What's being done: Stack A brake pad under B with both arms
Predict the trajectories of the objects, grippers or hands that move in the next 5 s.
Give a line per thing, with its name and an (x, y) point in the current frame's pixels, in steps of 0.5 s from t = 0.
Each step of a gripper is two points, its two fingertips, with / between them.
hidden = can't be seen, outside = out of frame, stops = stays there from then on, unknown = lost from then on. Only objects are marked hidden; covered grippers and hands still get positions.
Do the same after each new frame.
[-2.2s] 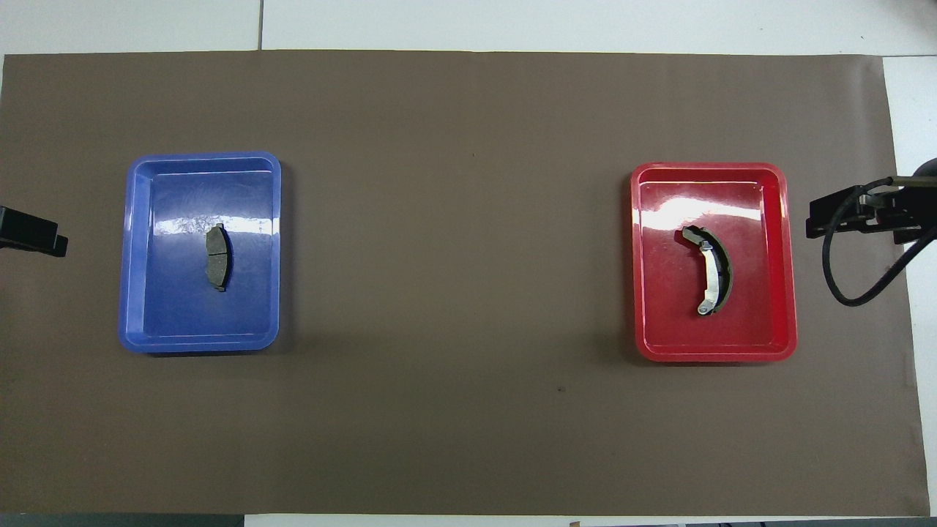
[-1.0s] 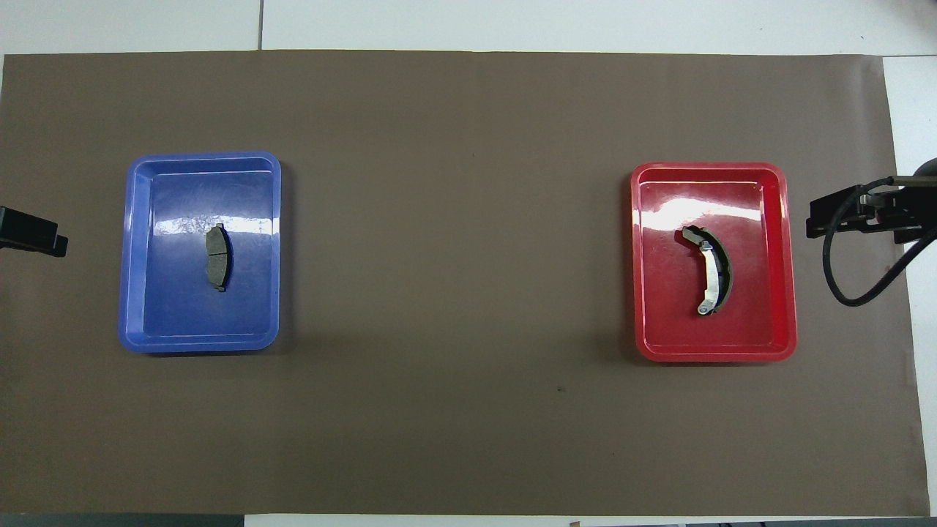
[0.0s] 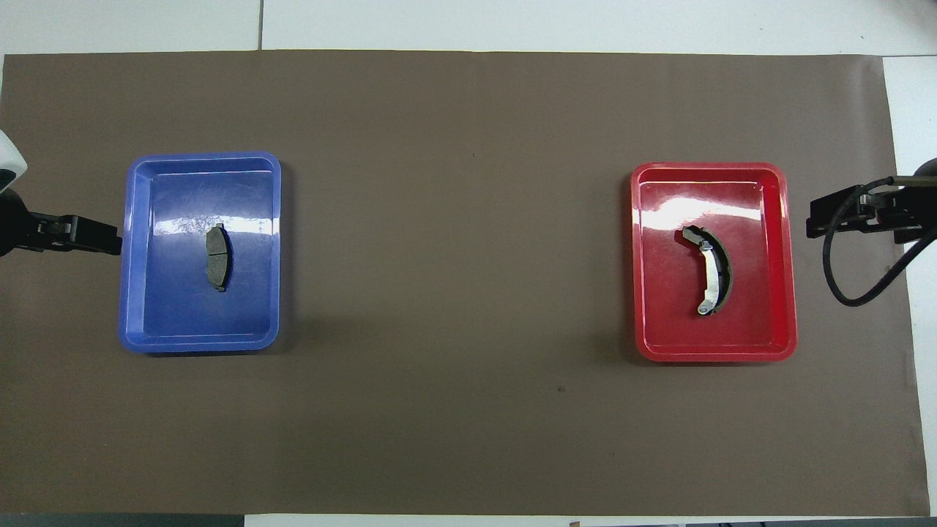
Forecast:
small dark grey brake pad: (218, 258) (218, 258) (218, 258) (218, 258) (217, 255) (223, 240) (298, 234) (416, 253) (442, 261) stops
curved black and silver brake shoe: (710, 269) (710, 269) (710, 269) (710, 269) (710, 269) (710, 269) (710, 269) (710, 269) (710, 269) (710, 269) (698, 254)
robot's left gripper: (103, 242)/(28, 240) (176, 243)/(115, 245) (229, 248)/(177, 250) (240, 255)/(192, 257) (230, 253)/(204, 254) (216, 237)/(194, 237) (302, 225)/(279, 225) (440, 252)/(419, 256) (451, 254)/(429, 258) (418, 228)/(369, 242) (228, 212)/(170, 219)
robot's right gripper: (898, 234)/(814, 229) (898, 234)/(814, 229) (898, 234)/(814, 229) (898, 235)/(814, 229) (898, 235)/(814, 229) (897, 234)/(814, 229) (839, 243)/(770, 242) (772, 252)/(717, 258) (752, 266)/(701, 274) (732, 268)/(701, 273) (720, 253)/(697, 257)

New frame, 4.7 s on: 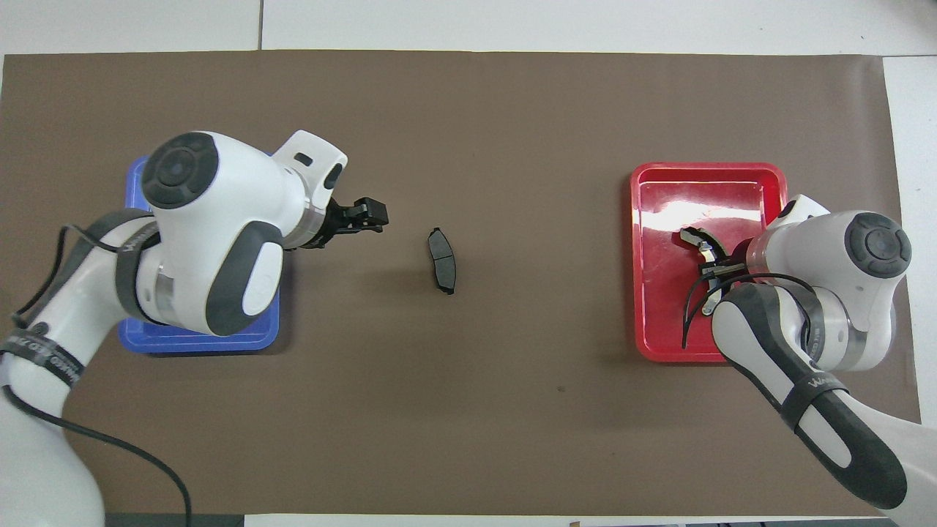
curved black and silver brake shoe: (710, 269) (687, 247) (559, 248) (471, 250) (449, 255) stops
robot's left gripper: (371, 221)/(319, 236) (181, 213)/(119, 216) (101, 248)/(29, 248) (80, 263)/(3, 262) (80, 263)/(2, 262) (83, 252)/(5, 251) (82, 245)/(4, 244) stops
robot's right gripper: (726, 266)/(703, 270) (701, 243)/(677, 247) (566, 244)/(542, 248) (488, 244)/(465, 248) (473, 249)/(449, 254) (469, 250)/(447, 254) (468, 248)/(445, 252) (466, 251)/(443, 254) (465, 251)/(442, 255) (470, 249)/(435, 256) (538, 205)/(482, 207)

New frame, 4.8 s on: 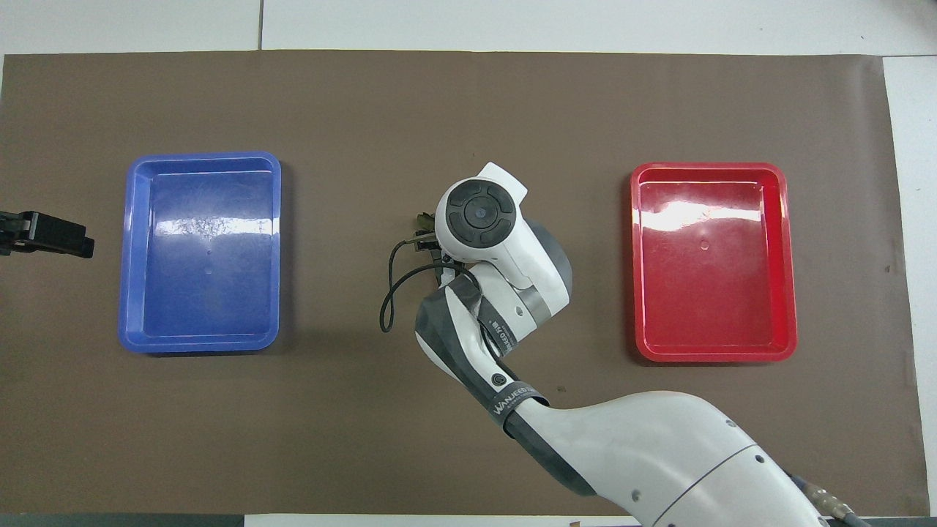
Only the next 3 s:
robot's right gripper: (493, 232)/(441, 238) (645, 183)/(582, 176) (811, 187)/(737, 179) (913, 232)/(827, 224) (915, 236)/(829, 228) (906, 237)/(820, 231) (903, 240)/(817, 235)

